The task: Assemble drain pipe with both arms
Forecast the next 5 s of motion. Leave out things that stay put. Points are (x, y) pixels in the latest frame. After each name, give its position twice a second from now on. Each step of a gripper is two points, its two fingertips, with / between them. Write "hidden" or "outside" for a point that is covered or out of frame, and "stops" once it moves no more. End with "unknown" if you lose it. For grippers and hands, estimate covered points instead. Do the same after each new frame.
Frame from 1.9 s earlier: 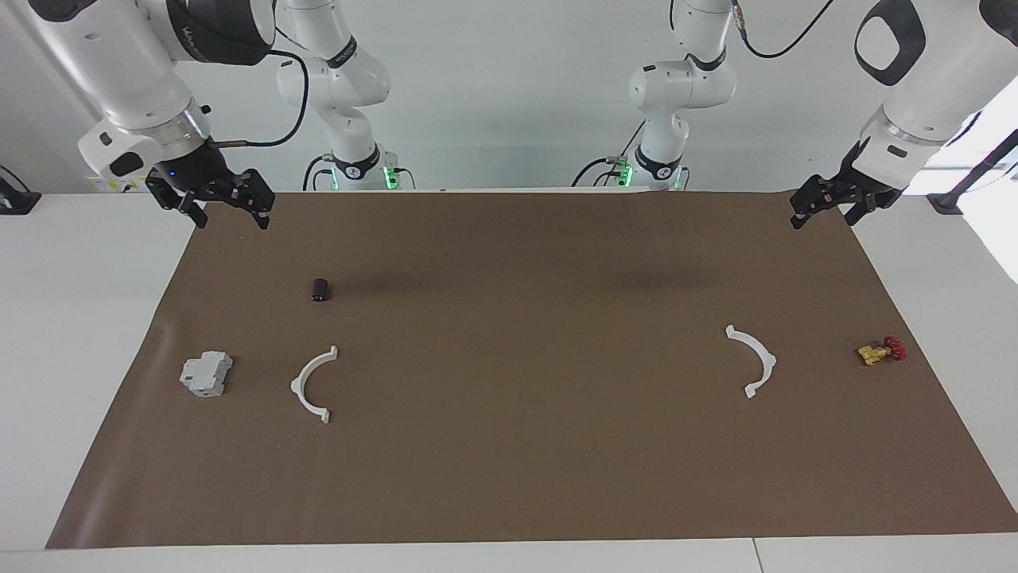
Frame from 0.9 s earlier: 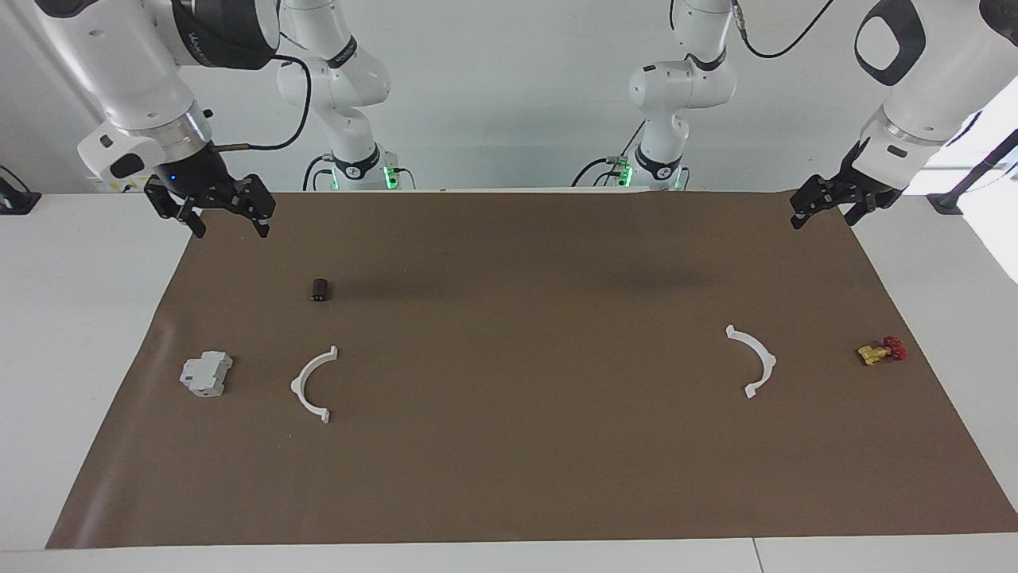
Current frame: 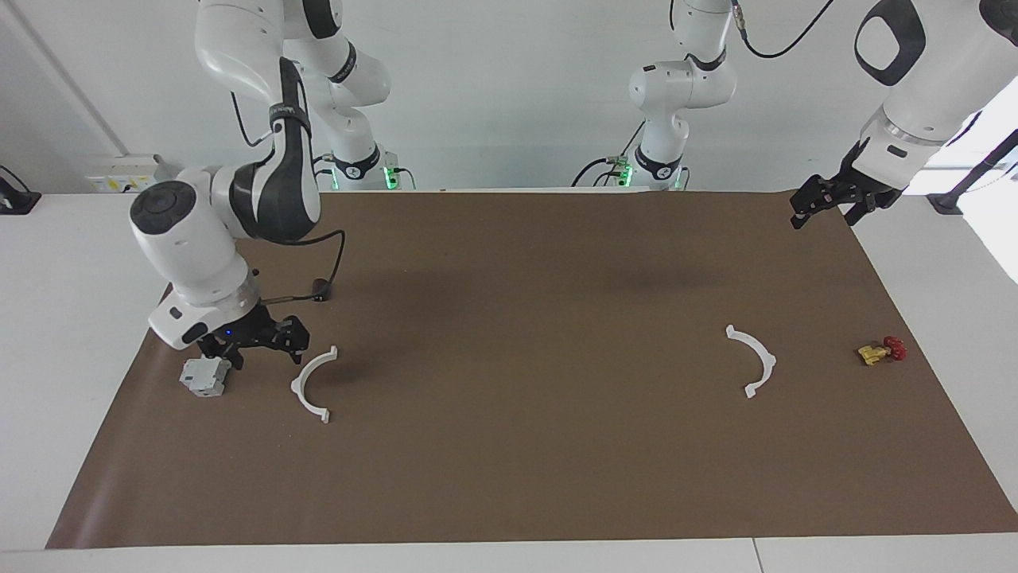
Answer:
white half-ring pipe clamp: (313, 384) (313, 384) (315, 384) (345, 375) (477, 352) (508, 353) stops
white half-ring pipe clamp: (754, 360) (754, 360) (754, 360) (754, 360) (754, 360) (754, 360) (754, 360) (754, 360) (743, 354) (692, 346) (590, 339)
robot's left gripper: (800, 224)/(850, 220) (800, 224)/(850, 220) (799, 223)/(849, 219) (798, 236)/(849, 232) (778, 302)/(824, 298) (758, 344)/(802, 342) (749, 359)/(792, 359) (758, 362)/(779, 362) (760, 358)/(769, 358) (696, 348)/(706, 347) (591, 338)/(601, 336)
robot's right gripper: (253, 392)/(303, 387) (284, 393)/(316, 389) (293, 387)/(312, 384) (320, 384)/(331, 382) (471, 354)/(481, 353) (493, 359)/(503, 358) (494, 358)/(503, 357) (481, 362)/(520, 356) (358, 325)/(411, 324) (253, 223)/(310, 224) (237, 222)/(294, 224)

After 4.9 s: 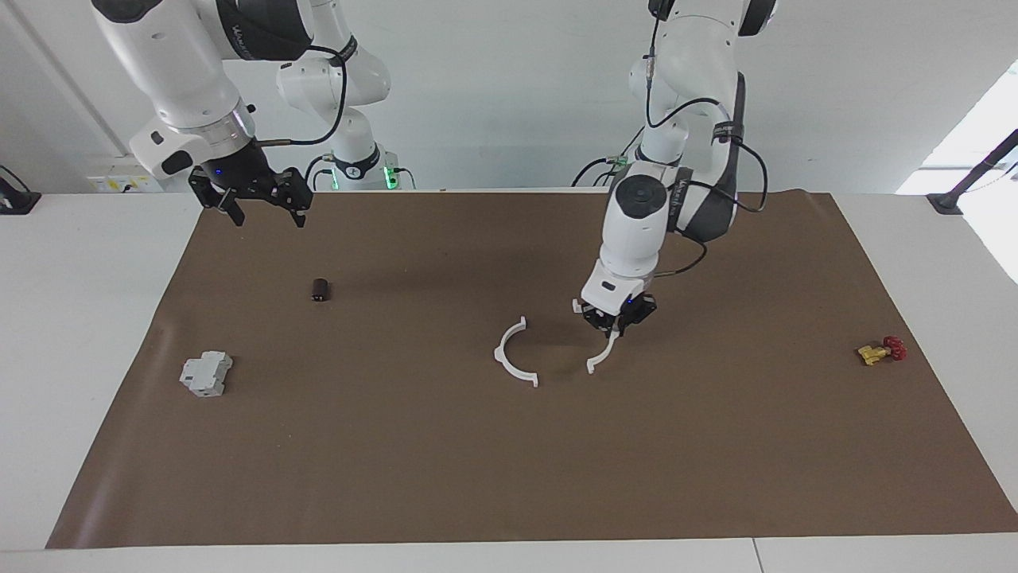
white half-ring pipe clamp: (598, 336) (566, 349) (551, 352) stops
robot's left gripper: (609, 336)/(619, 334) (573, 354)/(583, 352) (560, 351)/(569, 350) (557, 349)/(566, 348) (561, 354)/(571, 353) (559, 353)/(568, 352) (547, 352)/(579, 348) (587, 353)/(630, 344) (657, 340)/(701, 329) (743, 294)/(790, 287) (787, 247)/(835, 240)
robot's right gripper: (242, 221)/(299, 223) (230, 224)/(287, 227) (223, 224)/(279, 228) stops

